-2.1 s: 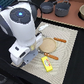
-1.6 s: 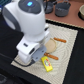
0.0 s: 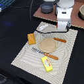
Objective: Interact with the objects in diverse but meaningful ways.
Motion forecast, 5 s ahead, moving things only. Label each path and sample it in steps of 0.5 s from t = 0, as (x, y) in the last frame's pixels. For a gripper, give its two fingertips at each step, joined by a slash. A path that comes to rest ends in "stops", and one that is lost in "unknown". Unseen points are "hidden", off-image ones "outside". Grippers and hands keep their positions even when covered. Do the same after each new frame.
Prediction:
red tomato: (60, 26) (58, 29) (57, 30) stops
gripper: (59, 29)/(59, 24) (57, 31)/(57, 26) (55, 33)/(55, 29) (60, 27)/(59, 20) (59, 25)/(58, 17) (54, 25)/(54, 18) (51, 27)/(49, 19) (49, 27)/(45, 21) (46, 28)/(41, 21) (46, 27)/(42, 23) (45, 26)/(44, 24)

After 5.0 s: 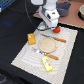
white toy fish: (43, 27) (41, 27) (36, 29) (29, 36) (22, 46) hidden hidden hidden (23, 58) stops
gripper: (45, 26)/(44, 24) (45, 23)/(44, 22) (40, 26)/(39, 24) (33, 33)/(32, 31) (26, 43)/(26, 40) (24, 54)/(23, 51) (26, 59)/(25, 53) (27, 59)/(26, 47) (29, 52)/(31, 40) (29, 45)/(35, 35) (29, 37)/(37, 30)

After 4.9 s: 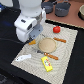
toy bread loaf: (31, 39) (31, 39) (31, 39) (31, 39) (31, 39) (31, 39) (32, 39) (40, 34) (46, 33) (51, 36) (53, 41)
gripper: (29, 39)/(37, 30) (28, 35)/(38, 29) (27, 33)/(39, 30) (27, 33)/(39, 30) (26, 36)/(36, 34) (24, 39)/(34, 37) (27, 39)/(33, 37) (34, 35)/(41, 33) (40, 33)/(48, 31) (46, 36)/(53, 33) (48, 41)/(55, 38)

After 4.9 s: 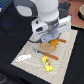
red tomato: hidden hidden hidden hidden hidden (57, 30) (57, 30) (57, 30) (57, 29) (56, 28) (56, 27)
toy bread loaf: (54, 40) (50, 43) (49, 45) stops
gripper: (48, 40)/(55, 37) (45, 43)/(52, 41) (42, 44)/(52, 41) (44, 41)/(55, 36) (51, 33)/(58, 26) (56, 29)/(59, 21) (57, 28)/(58, 20) (55, 31)/(57, 23) (55, 31)/(56, 24) (57, 30)/(58, 23) (57, 29)/(57, 24)

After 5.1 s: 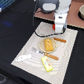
red tomato: (56, 27) (54, 25) (53, 23) (48, 24) (43, 29) hidden hidden hidden (34, 37) hidden hidden
gripper: (57, 29)/(57, 24) (59, 27)/(59, 22) (56, 24)/(56, 20) (50, 26)/(51, 22) (44, 32)/(45, 27) (38, 37)/(40, 32) (35, 39)/(37, 34) (36, 38)/(41, 30) (37, 33)/(46, 25) (38, 34)/(50, 28) (37, 45)/(50, 39)

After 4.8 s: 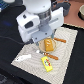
yellow butter box: (47, 64) (47, 64) (47, 64) (47, 64) (45, 64) (49, 62) (58, 47) (66, 33) (66, 25) (61, 23) (55, 25)
gripper: (37, 41)/(50, 34) (37, 52)/(50, 45) (40, 60)/(53, 54) (41, 66)/(53, 61) (41, 65)/(47, 63) (45, 64)/(50, 62) (55, 49)/(60, 46) (65, 33)/(68, 29) (67, 25)/(69, 21) (62, 23)/(63, 20) (56, 24)/(57, 22)

